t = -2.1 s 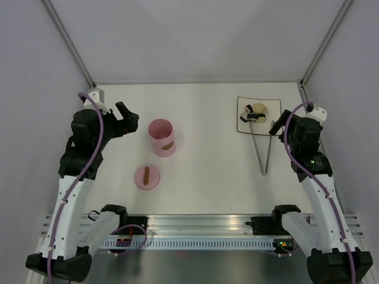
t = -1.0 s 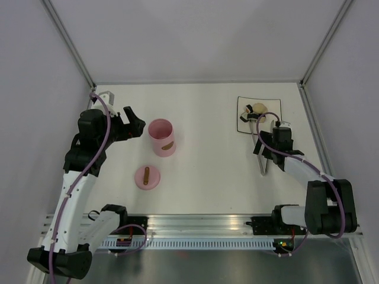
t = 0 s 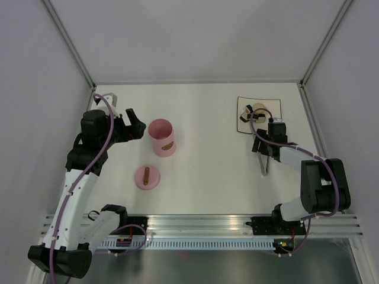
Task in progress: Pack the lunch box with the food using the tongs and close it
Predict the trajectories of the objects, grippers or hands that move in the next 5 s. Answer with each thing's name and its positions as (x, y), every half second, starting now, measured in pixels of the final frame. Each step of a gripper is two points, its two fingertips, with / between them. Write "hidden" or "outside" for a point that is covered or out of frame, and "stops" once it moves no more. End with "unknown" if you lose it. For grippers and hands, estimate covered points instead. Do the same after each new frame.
metal tongs: (262, 146) (262, 146) (262, 134) (261, 134) (260, 133) (259, 133) (257, 133) (255, 133) stops
sushi roll piece: (261, 118) (261, 118) (261, 118) (261, 118) (261, 118) (261, 118) (261, 118) hidden (253, 121) stops
robot's right gripper: (254, 148)/(268, 151) (255, 149)/(266, 151) (256, 136)/(267, 139) (255, 137)/(265, 139) (253, 134)/(264, 137) (252, 129)/(262, 132) (252, 134)/(262, 138) (249, 134)/(258, 137) (248, 136)/(258, 139) (250, 137)/(260, 140) (249, 140)/(255, 142)

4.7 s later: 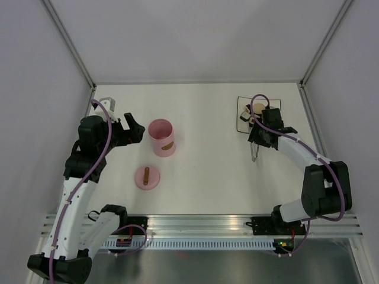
metal tongs: (255, 137) (255, 133) (253, 134) (238, 164) (230, 179) (229, 180) (228, 176) (232, 163) (253, 143) (255, 145) (256, 146)
robot's left gripper: (123, 130)/(143, 128) (124, 130)/(144, 128) (124, 130)/(144, 128) (126, 134)/(145, 131) (131, 144)/(149, 142) (141, 160)/(156, 155) (145, 162)/(158, 157) (144, 159)/(158, 153) (138, 156)/(154, 150) stops
robot's right gripper: (249, 139)/(258, 142) (249, 139)/(255, 141) (251, 127)/(256, 129) (234, 116)/(234, 116) (232, 150)/(251, 148) (228, 171)/(244, 169) (234, 175)/(236, 174) (235, 155)/(235, 155) (261, 142)/(261, 142) (263, 148)/(263, 148) (251, 136)/(270, 142)

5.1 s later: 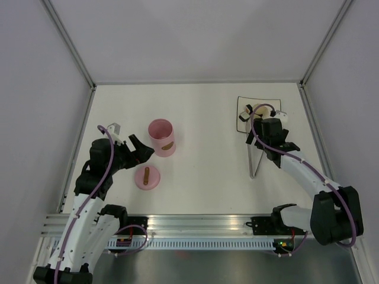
metal tongs: (256, 147) (256, 147) (255, 147) (256, 147) (255, 136) (254, 132) (256, 132) (259, 126) (243, 118) (202, 119) (180, 132)
sushi roll piece: (258, 122) (258, 122) (258, 122) (258, 123) hidden hidden hidden hidden (236, 102) (190, 102) (165, 118)
robot's left gripper: (137, 155)/(153, 150) (137, 155)/(153, 150) (137, 155)/(153, 150) (137, 155)/(153, 150) (136, 155)/(152, 149) (136, 155)/(152, 150) (137, 155)/(152, 150) (136, 155)/(152, 150) (136, 155)/(152, 150) (125, 154)/(143, 146) (112, 150)/(131, 140)
robot's right gripper: (251, 138)/(269, 144) (247, 151)/(265, 156) (246, 150)/(262, 155) (250, 151)/(260, 154) (248, 141)/(258, 143) (249, 137)/(259, 138) (252, 138)/(260, 139) (256, 132)/(264, 133) (240, 123)/(248, 124) (189, 131)/(195, 128) (178, 141)/(185, 138)

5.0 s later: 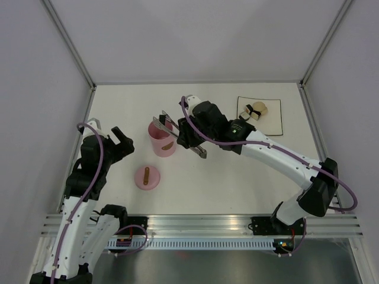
metal tongs: (178, 133) (175, 138) (174, 138) (177, 127) (238, 108) (259, 128) (252, 129) (249, 131) (248, 132) (249, 125) (233, 118)
sushi roll piece: (162, 120) (160, 125) (160, 128) (162, 138) stops
sushi roll piece: (244, 117) (244, 117) (244, 117) (244, 117) hidden (244, 117) (244, 117) (244, 117) (245, 116) (244, 111) (223, 101)
robot's right gripper: (178, 141)/(184, 138) (174, 146)/(181, 143) (173, 147)/(181, 143) (172, 140)/(181, 136) (234, 112)/(243, 113) (252, 130)/(261, 132) (246, 133)/(255, 135) (244, 134)/(253, 137) (244, 136)/(251, 138) (247, 129)/(253, 131) (232, 122)/(239, 122)

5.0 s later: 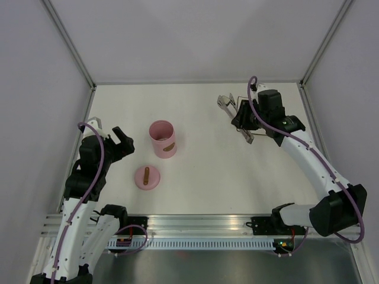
metal tongs: (235, 118) (189, 135) (179, 144) (175, 143) (182, 129) (232, 117) (275, 114) (270, 113) (266, 116) (264, 119) (263, 120)
sushi roll piece: (226, 101) (168, 120) (161, 129) (159, 138) (160, 141) stops
robot's right gripper: (232, 122)/(239, 122) (188, 142)/(194, 139) (179, 150)/(185, 146) (175, 151)/(184, 146) (177, 139)/(187, 135) (224, 109)/(234, 109) (270, 117)/(279, 121) (262, 115)/(272, 120) (261, 118)/(270, 123) (259, 122)/(268, 126) (260, 122)/(262, 123)

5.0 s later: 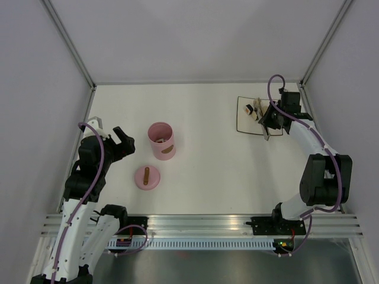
metal tongs: (263, 120) (249, 100) (188, 131) (181, 145) (177, 146) (206, 124) (249, 127) (249, 147) (252, 149) stops
round tan cracker: (258, 103) (241, 77) (164, 109) (157, 127) (161, 139) (160, 141) stops
robot's right gripper: (260, 122)/(262, 123) (249, 105)/(251, 105) (191, 134)/(192, 133) (181, 149)/(183, 148) (176, 153)/(184, 150) (184, 135)/(192, 133) (248, 133)/(257, 136) (251, 142)/(260, 147) (247, 143)/(264, 151) (248, 150)/(264, 160) (246, 145)/(261, 156)

